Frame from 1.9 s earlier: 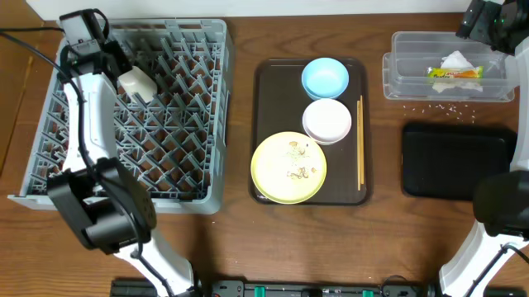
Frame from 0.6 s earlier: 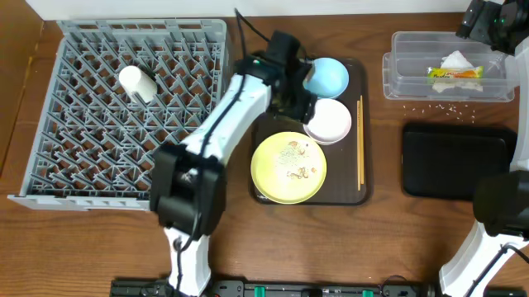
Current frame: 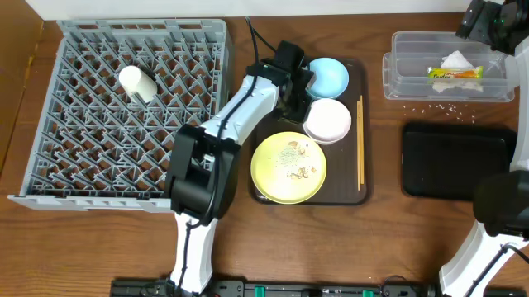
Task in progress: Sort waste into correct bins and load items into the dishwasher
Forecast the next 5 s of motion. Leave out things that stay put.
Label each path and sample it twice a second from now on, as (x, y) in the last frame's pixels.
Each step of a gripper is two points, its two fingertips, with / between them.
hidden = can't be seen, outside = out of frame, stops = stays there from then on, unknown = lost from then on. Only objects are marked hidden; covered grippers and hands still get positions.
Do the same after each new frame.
pale pink bowl: (326, 121) (303, 110) (283, 107) (280, 106) (280, 106) (281, 106) (274, 100) (255, 85) (219, 62) (131, 77) (117, 99)
left gripper: (309, 99)/(302, 120) (291, 95)/(285, 115) (264, 77)/(259, 98) (307, 87)/(299, 113) (314, 95)/(306, 114) (308, 99)/(301, 110) (295, 94)/(289, 100) (274, 73)/(267, 83) (235, 49)/(229, 60) (136, 52)/(130, 60) (114, 74)/(109, 80)

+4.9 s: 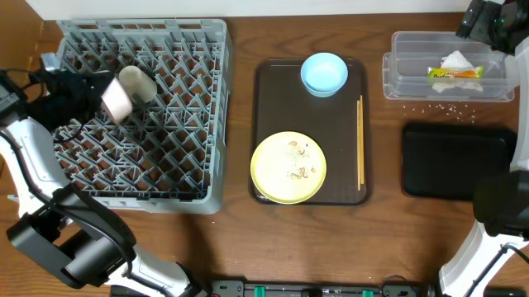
pale pink bowl: (116, 100) (121, 95) (123, 93) (116, 101) (106, 106) (100, 120) (100, 120) (100, 120) (103, 129) stops
left gripper: (112, 74)/(108, 81) (118, 71)/(114, 78) (120, 71)/(115, 78) (112, 81)/(107, 88) (94, 90)/(90, 97) (88, 118)/(88, 140) (66, 99)/(63, 120) (103, 102)/(96, 111) (96, 117)/(90, 127) (93, 87)/(86, 101) (244, 50)/(237, 67)

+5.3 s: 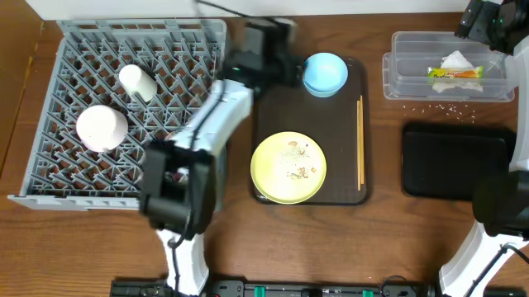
light blue bowl: (324, 74) (324, 75) (309, 85) (296, 97) (293, 99) (293, 99) hidden hidden hidden (173, 78) (165, 96)
left gripper: (299, 66)/(293, 83) (324, 78)/(312, 96) (313, 86)/(299, 104) (296, 94)/(281, 111) (291, 79)/(276, 96) (329, 102)/(314, 122) (319, 102)/(304, 116) (314, 101)/(307, 107) (235, 65)/(228, 72) (180, 54)/(174, 62) (163, 74)/(158, 80)

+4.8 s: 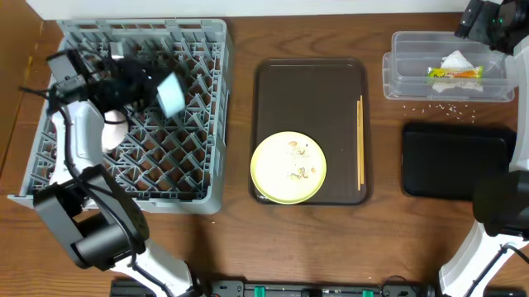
light blue bowl: (169, 95) (159, 98) (151, 104) (145, 116) (149, 121) (150, 122) (148, 122) (150, 123) (149, 124) (147, 125) (145, 127)
left gripper: (170, 71)/(164, 78) (153, 78)/(148, 84) (141, 85)/(136, 93) (115, 105)/(108, 119) (116, 118)/(107, 135) (159, 111)/(150, 118) (153, 112)/(145, 119) (162, 101)/(153, 110) (160, 109)/(152, 117) (148, 108)/(140, 117) (136, 108)/(128, 117)

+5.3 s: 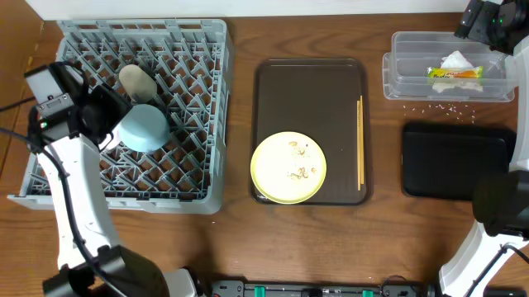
wooden chopstick: (359, 145) (359, 145) (359, 145) (359, 145) (359, 145) (359, 145) (359, 145) (359, 145) (356, 145) (352, 145) (357, 131)
left gripper: (129, 107)/(121, 117) (139, 120)/(132, 128) (132, 121)/(125, 130) (113, 111)/(106, 120) stops
right gripper: (457, 35)/(467, 38) (457, 35)/(467, 38) (457, 35)/(467, 38) (458, 32)/(468, 36) (456, 22)/(467, 26) (426, 25)/(437, 29) (384, 67)/(399, 68) (342, 109)/(360, 107) (343, 115)/(357, 114) (345, 121)/(354, 121) (353, 110)/(359, 111)

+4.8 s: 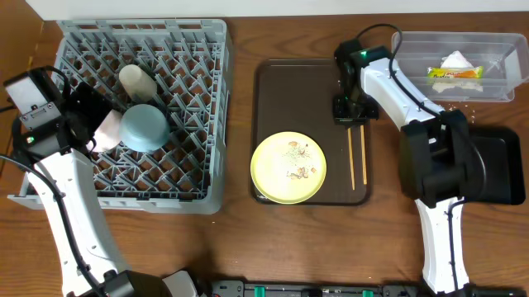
wooden chopstick: (350, 145) (366, 111) (364, 74) (287, 41) (200, 71) (202, 89) (207, 113) (208, 119) stops
right gripper: (345, 125)/(352, 125) (363, 89)/(370, 90) (364, 52)/(371, 53) (288, 22)/(295, 24) (199, 51)/(204, 54) (198, 61)/(204, 67) (204, 60)/(213, 71) (307, 71)/(322, 74) (342, 103)/(360, 102) (345, 122)/(364, 121) (349, 125)/(358, 124)

